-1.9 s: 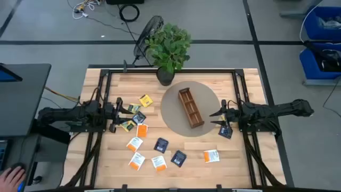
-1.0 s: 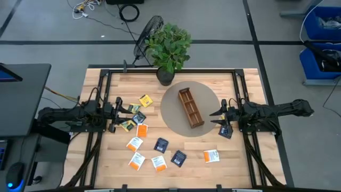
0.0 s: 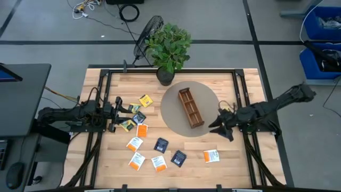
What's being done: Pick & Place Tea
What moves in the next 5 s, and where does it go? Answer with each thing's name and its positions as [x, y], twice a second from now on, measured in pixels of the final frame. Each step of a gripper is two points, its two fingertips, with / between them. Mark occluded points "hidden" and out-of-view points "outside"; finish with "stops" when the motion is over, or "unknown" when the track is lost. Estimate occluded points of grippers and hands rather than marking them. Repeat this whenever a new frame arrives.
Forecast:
white and orange tea bag: [212, 156] [212, 156] [212, 156] [212, 156] [210, 156] [206, 159] [204, 159] [204, 159] [206, 164] [206, 154] hidden
robot's right gripper: [210, 133]/[208, 128] [217, 150]/[219, 146] [219, 153]/[221, 149] [217, 155]/[220, 152] [215, 156]/[218, 152] [211, 158]/[213, 154] [209, 160]/[211, 156] [209, 162]/[212, 156] [211, 158]/[211, 158] [212, 148]/[212, 148] [211, 136]/[211, 136]

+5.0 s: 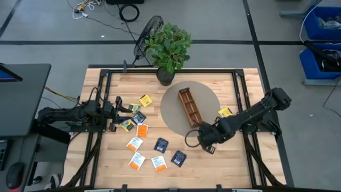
white and orange tea bag: hidden [202, 122] [199, 116] stops
robot's left gripper: [133, 112]/[132, 118] [133, 112]/[132, 118] [133, 112]/[132, 118] [133, 112]/[132, 118] [133, 112]/[132, 118] [133, 112]/[132, 118] [133, 113]/[132, 118] [133, 110]/[133, 115] [135, 114]/[134, 118] [140, 122]/[139, 127] [152, 140]/[151, 145]
robot's right gripper: [211, 136]/[211, 136] [205, 116]/[205, 116] [202, 110]/[202, 110] [202, 110]/[202, 110] [204, 111]/[204, 111] [201, 113]/[202, 111] [199, 115]/[202, 110] [190, 129]/[192, 122] [190, 134]/[192, 127] [189, 146]/[189, 139] [189, 146]/[189, 138]

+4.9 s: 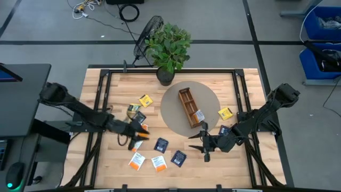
white and orange tea bag: [159, 163] [159, 163] [160, 162] [160, 161] [160, 160] [160, 158] [160, 156] [160, 156] [161, 156] [163, 155] [164, 156]
robot's left gripper: [150, 135]/[149, 140] [156, 157]/[155, 162] [156, 157]/[156, 162] [157, 157]/[156, 163] [157, 153]/[156, 159] [154, 150]/[154, 155] [158, 153]/[157, 158] [154, 147]/[155, 153] [154, 149]/[155, 154] [156, 150]/[156, 151] [159, 149]/[159, 149]

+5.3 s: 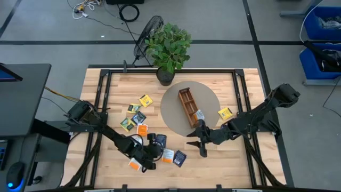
white and orange tea bag: [167, 156] [176, 149] [181, 146] [185, 140] [188, 134] [191, 128] [196, 118] [198, 114] stops
robot's left gripper: [164, 150]/[164, 150] [171, 144]/[171, 144] [177, 138]/[177, 138] [177, 138]/[177, 138] [177, 139]/[177, 139] [180, 149]/[180, 150] [171, 144]/[171, 145] [165, 138]/[165, 139] [165, 137]/[165, 138] [165, 137]/[165, 139] [161, 140]/[161, 141]
robot's right gripper: [187, 143]/[187, 137] [186, 141]/[186, 135] [184, 141]/[184, 135] [183, 142]/[183, 137] [184, 139]/[184, 139] [193, 126]/[193, 126] [200, 115]/[200, 115] [200, 113]/[200, 113] [200, 116]/[200, 116] [198, 119]/[203, 115] [196, 123]/[201, 117]

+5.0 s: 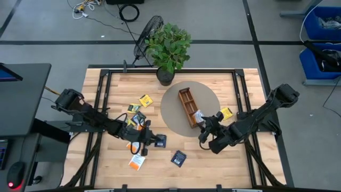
orange tea bag: [142, 130] [142, 130] [142, 130] [142, 130] [142, 130] [142, 130] [143, 130] [144, 131] [147, 131] [154, 131] [161, 130]
robot's left gripper: [161, 140]/[161, 141] [157, 142]/[157, 146] [154, 128]/[154, 135] [152, 135]/[152, 143] [144, 119]/[146, 125] [143, 122]/[144, 127] [145, 123]/[146, 129] [147, 126]/[147, 127] [149, 127]/[149, 127] [157, 128]/[157, 128] [165, 124]/[165, 124]
robot's right gripper: [196, 123]/[201, 117] [196, 122]/[201, 117] [196, 123]/[201, 117] [196, 124]/[201, 118] [195, 124]/[200, 118] [195, 124]/[200, 118] [195, 124]/[200, 118] [195, 124]/[200, 118] [192, 127]/[196, 120] [182, 131]/[184, 124] [178, 128]/[179, 121]

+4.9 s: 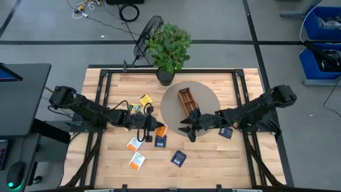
orange tea bag: [161, 130] [163, 129] [165, 129] [168, 128] [172, 128] [178, 126] [191, 116] [196, 116] stops
robot's left gripper: [164, 126]/[164, 126] [169, 122]/[169, 122] [169, 124]/[169, 124] [170, 124]/[170, 124] [170, 125]/[170, 125] [169, 130]/[169, 131] [160, 128]/[160, 129] [157, 124]/[157, 125] stops
robot's right gripper: [179, 128]/[180, 122] [171, 129]/[173, 122] [171, 126]/[174, 119] [172, 125]/[174, 119] [173, 123]/[173, 123] [181, 126]/[181, 126] [197, 115]/[197, 115] [202, 116]/[202, 116] [204, 116]/[204, 116] [202, 120]/[203, 119] [200, 118]/[205, 115]

